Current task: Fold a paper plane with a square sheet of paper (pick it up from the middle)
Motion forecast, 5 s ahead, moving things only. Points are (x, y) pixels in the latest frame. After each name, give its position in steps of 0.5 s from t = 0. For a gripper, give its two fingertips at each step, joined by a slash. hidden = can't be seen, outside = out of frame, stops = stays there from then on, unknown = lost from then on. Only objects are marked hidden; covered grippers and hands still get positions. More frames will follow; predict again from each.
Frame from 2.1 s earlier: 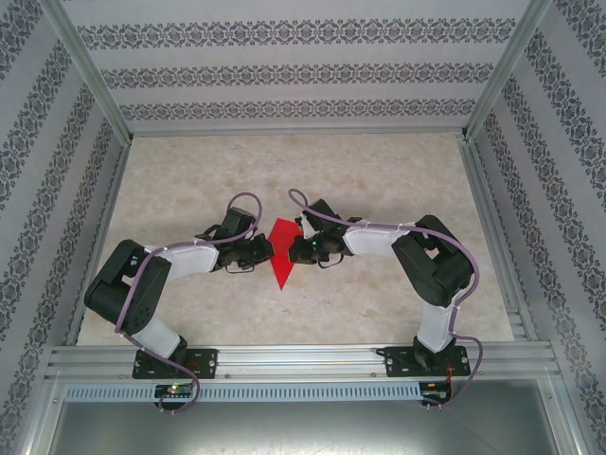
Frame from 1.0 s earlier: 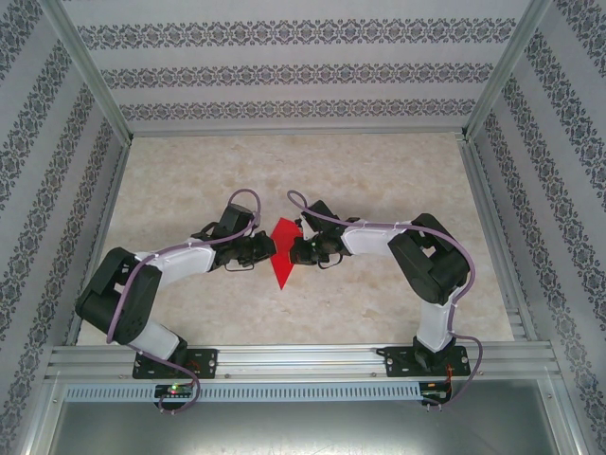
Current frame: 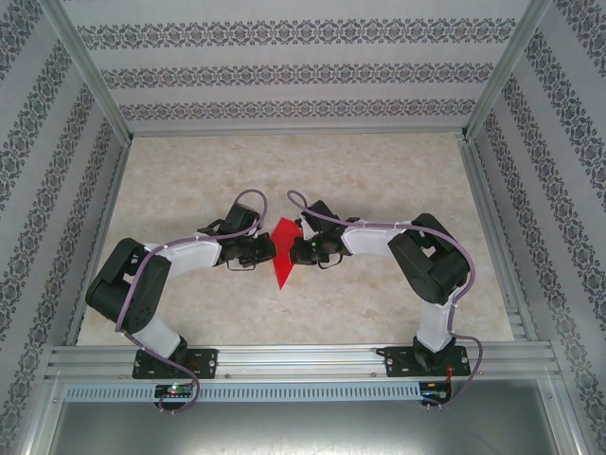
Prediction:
red paper plane: (284, 248) (287, 247) (289, 247) (291, 246) (293, 245) stops
robot's left gripper: (273, 255)/(275, 254) (281, 254)/(281, 254) (286, 254)/(286, 254) (289, 252)/(289, 252) (290, 255)/(290, 254) (290, 254)/(291, 254) (296, 250)/(297, 249) (296, 252)/(297, 252) (295, 254)/(299, 253) (295, 254)/(302, 253) (297, 256)/(303, 255)
robot's right gripper: (293, 260)/(293, 260) (294, 259)/(294, 259) (294, 259)/(294, 259) (294, 258)/(294, 258) (299, 256)/(299, 256) (301, 256)/(301, 256) (301, 256)/(301, 256) (302, 255)/(302, 255) (305, 243)/(307, 244) stops

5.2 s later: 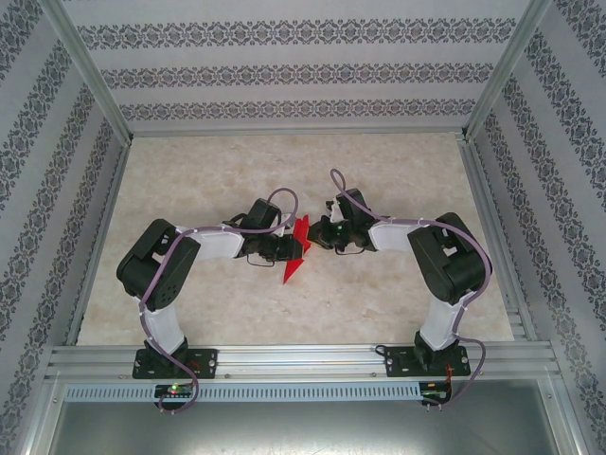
robot's left gripper: (298, 256)/(303, 255) (300, 256)/(303, 256) (296, 247)/(301, 247) (296, 261)/(301, 261) (295, 270)/(299, 270) (294, 269)/(300, 269) (282, 272)/(291, 273) (284, 279)/(291, 280) stops

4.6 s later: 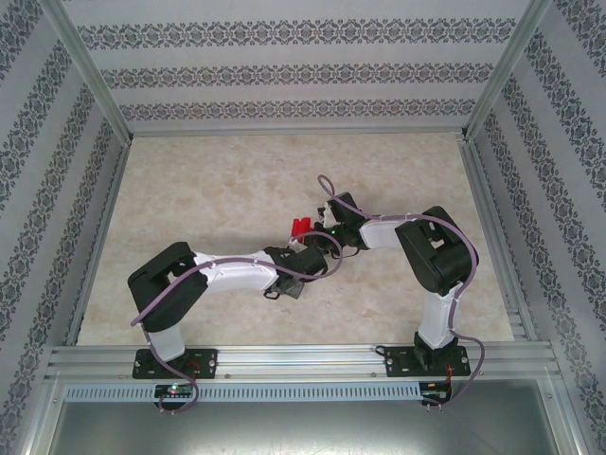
robot's right gripper: (304, 247)/(304, 247) (304, 247)/(304, 247) (304, 247)/(304, 247) (304, 247)/(304, 247) (304, 247)/(304, 247) (304, 247)/(304, 247) (304, 247)/(304, 247) (299, 247)/(299, 247) (290, 254)/(290, 254) stops

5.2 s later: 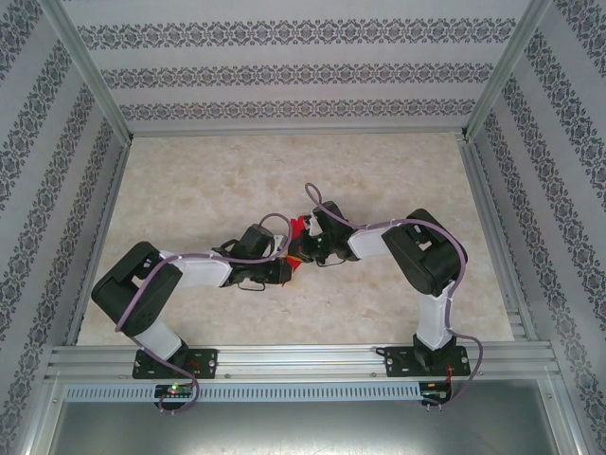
robot's right gripper: (289, 254)/(289, 254) (289, 254)/(289, 254) (289, 254)/(289, 254) (290, 254)/(290, 254) (291, 249)/(291, 249) (292, 240)/(292, 240) (297, 225)/(297, 225) (302, 215)/(302, 215) (308, 218)/(308, 218) (308, 222)/(308, 222) (291, 237)/(291, 237)

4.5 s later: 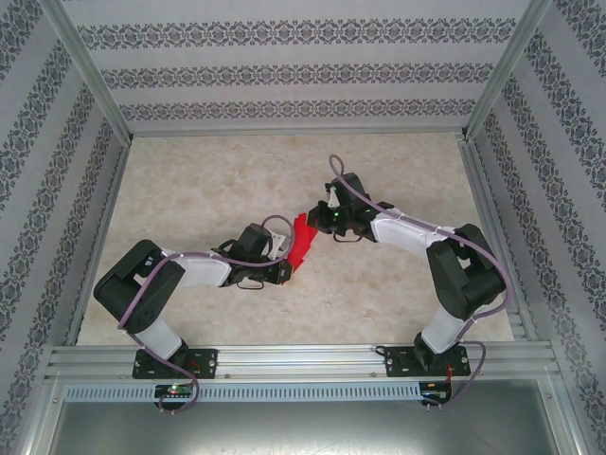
robot's left gripper: (290, 274)/(291, 274) (291, 274)/(292, 274) (290, 274)/(291, 275) (288, 279)/(291, 279) (282, 263)/(295, 266) (279, 268)/(292, 273) stops
robot's right gripper: (308, 222)/(308, 222) (291, 237)/(291, 237) (297, 222)/(297, 222) (305, 212)/(305, 212) (317, 216)/(323, 218) (326, 235)/(333, 237) (327, 240)/(335, 243) (309, 252)/(318, 257) (306, 251)/(314, 256) (301, 258)/(309, 263) (294, 258)/(303, 263)

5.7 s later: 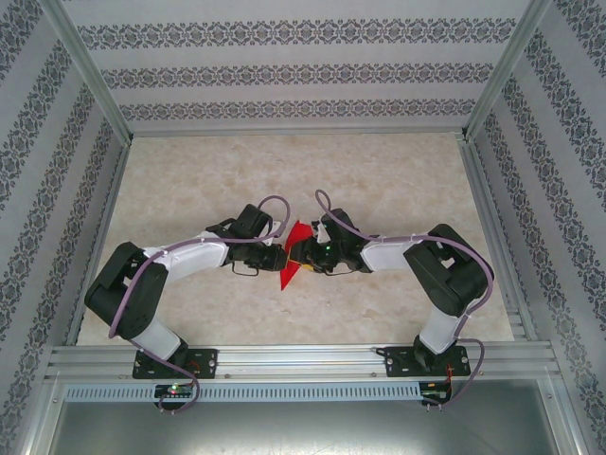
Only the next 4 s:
red paper plane: (295, 251) (297, 251) (297, 251) (296, 249) (294, 246) (300, 228) (304, 237) (305, 243) (304, 243)
robot's right gripper: (289, 258)/(298, 263) (290, 258)/(299, 264) (288, 253)/(296, 260) (291, 260)/(298, 265) (294, 259)/(295, 260) (306, 241)/(306, 241) (310, 252)/(315, 251) (306, 254)/(312, 252) (306, 253)/(313, 251)

